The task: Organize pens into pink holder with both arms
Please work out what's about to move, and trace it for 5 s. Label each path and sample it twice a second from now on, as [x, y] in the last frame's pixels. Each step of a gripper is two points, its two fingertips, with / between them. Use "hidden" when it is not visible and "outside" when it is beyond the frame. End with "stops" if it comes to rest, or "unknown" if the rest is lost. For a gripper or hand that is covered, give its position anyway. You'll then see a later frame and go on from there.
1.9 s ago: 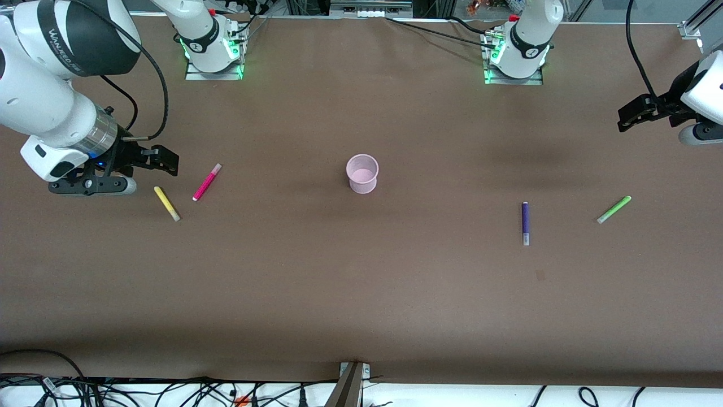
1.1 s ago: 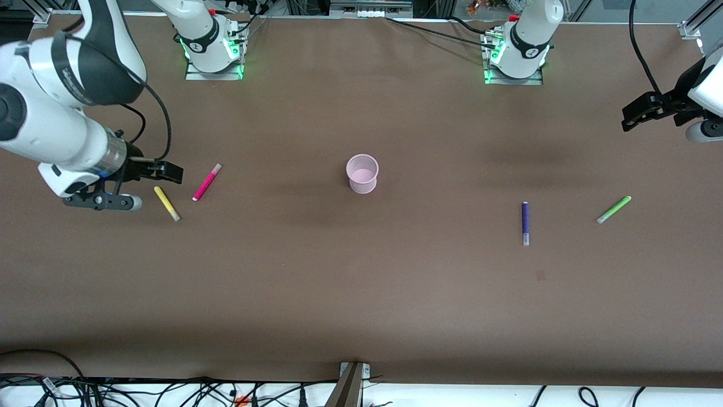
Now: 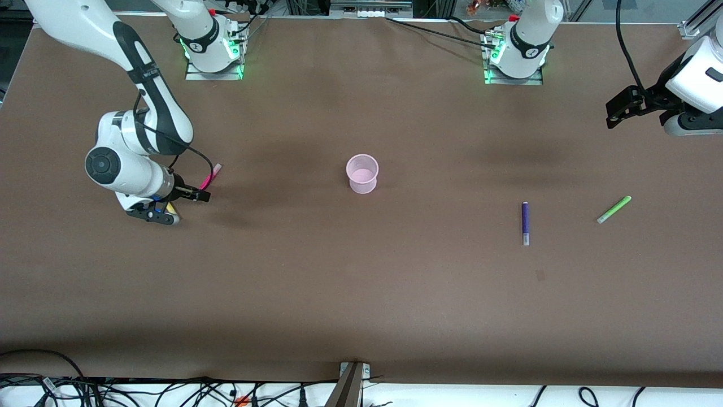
pink pen: [207, 182] [207, 182] [207, 182] [211, 183] [237, 182] [288, 179] [326, 179] [341, 179] [349, 176] [356, 172] [359, 169]
robot's right gripper: [180, 191]/[206, 198] [188, 192]/[209, 198] [197, 194]/[205, 196] [198, 196]/[203, 197] [222, 194]/[227, 196] [266, 188]/[271, 192] [313, 185]/[317, 189] [331, 183]/[335, 187] [337, 177]/[341, 180] [341, 173]/[345, 176] [345, 168]/[349, 172]

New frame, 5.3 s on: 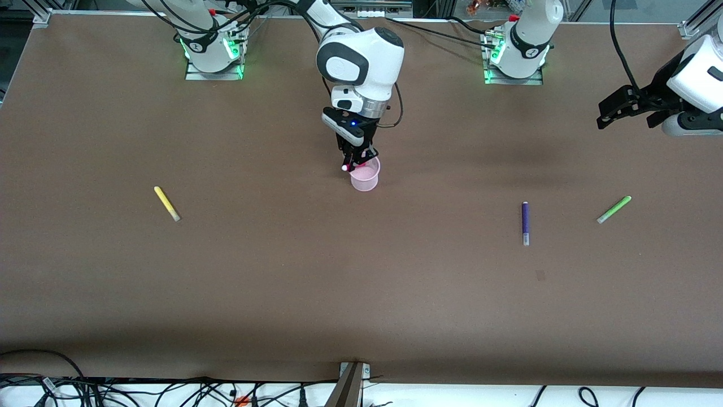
robot's left gripper: [600, 124]/[646, 123] [600, 124]/[646, 123] [600, 125]/[646, 124] [584, 139]/[627, 138] [578, 166]/[619, 164] [557, 180]/[594, 179] [527, 195]/[558, 196] [521, 206]/[550, 209] [516, 207]/[543, 211] [514, 206]/[538, 209] [522, 208]/[529, 209]
robot's right gripper: [346, 167]/[351, 170] [338, 168]/[352, 178] [308, 174]/[335, 191] [257, 175]/[292, 188] [189, 180]/[230, 182] [177, 181]/[216, 184] [155, 188]/[194, 187] [112, 188]/[156, 188] [115, 189]/[159, 189] stops

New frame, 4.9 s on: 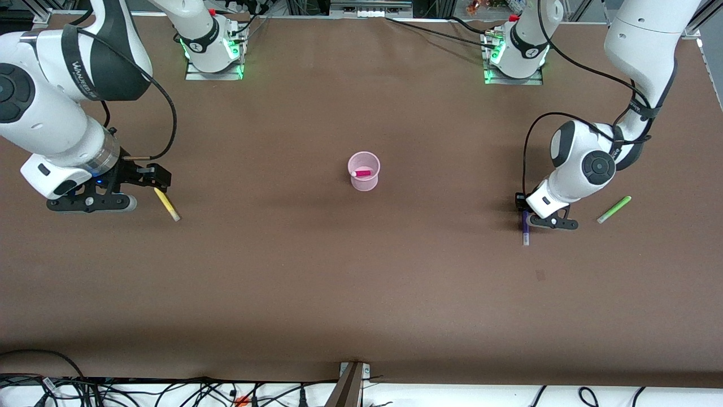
purple pen: [525, 223] [509, 212] [493, 201] [476, 190] [447, 177] [417, 164] [394, 161] [373, 161] [371, 162] stops
robot's left gripper: [520, 207]/[531, 209] [522, 203]/[527, 204] [513, 190]/[519, 190] [471, 174]/[475, 171] [446, 165]/[449, 161] [417, 156]/[420, 150] [387, 151]/[390, 146] [370, 152]/[372, 147] [371, 156]/[373, 151] [370, 158]/[372, 153] [366, 161]/[370, 151]

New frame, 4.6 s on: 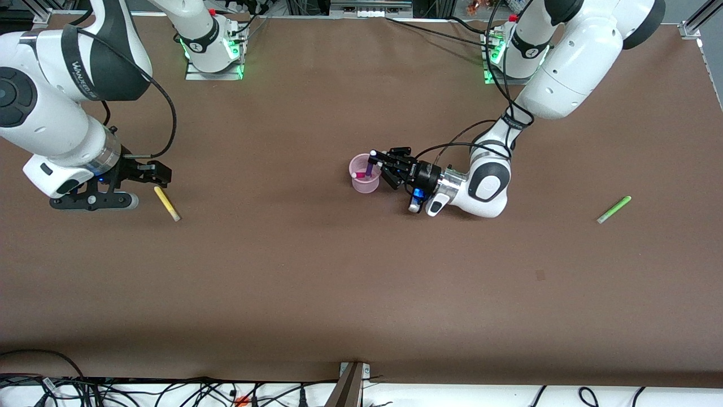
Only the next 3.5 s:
robot's left gripper: [369, 158]/[371, 153] [366, 163]/[371, 150] [378, 174]/[388, 152] [409, 169]/[426, 150] [452, 154]/[478, 140] [502, 132]/[538, 122] [562, 116]/[606, 111] [581, 117]/[625, 114]

